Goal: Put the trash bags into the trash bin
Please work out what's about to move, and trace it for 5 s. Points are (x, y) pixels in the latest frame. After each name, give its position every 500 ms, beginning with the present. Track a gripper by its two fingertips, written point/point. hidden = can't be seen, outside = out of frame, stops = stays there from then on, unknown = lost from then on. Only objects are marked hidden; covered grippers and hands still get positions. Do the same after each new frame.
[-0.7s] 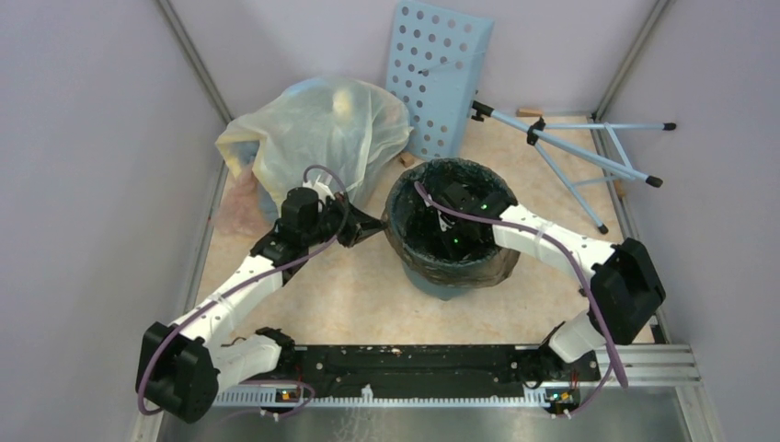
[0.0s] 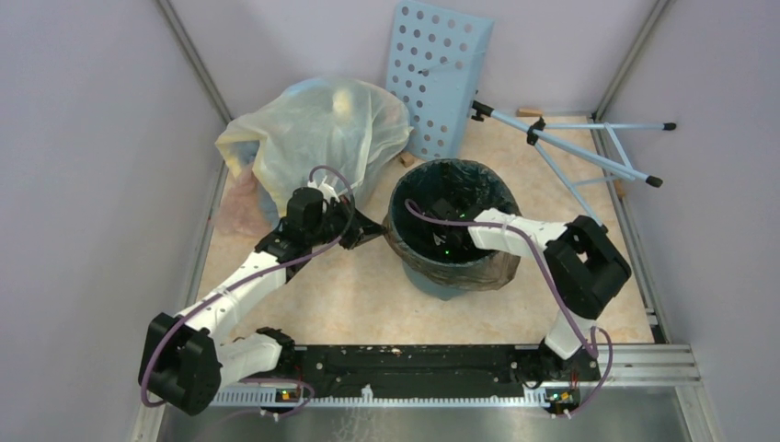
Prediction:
teal trash bin with dark liner: (452, 227) (451, 226) (447, 183) (446, 168) stops
robot's left gripper: (386, 229)/(386, 229) (386, 229)/(386, 229) (358, 221)/(372, 207) (331, 216)/(352, 200) (324, 219)/(349, 207) (321, 212)/(351, 206) (330, 220)/(360, 220) (338, 220)/(368, 226) (324, 224)/(356, 228) (312, 241)/(344, 245) (280, 228)/(311, 227)
robot's right gripper: (453, 285)/(453, 285) (453, 282)/(453, 282) (452, 232)/(452, 232) (451, 216)/(451, 216) (448, 163)/(448, 163) (445, 144)/(447, 144) (492, 219)/(521, 213) (497, 226)/(534, 229) (515, 217)/(550, 219) (514, 216)/(547, 213) (513, 212)/(547, 209)

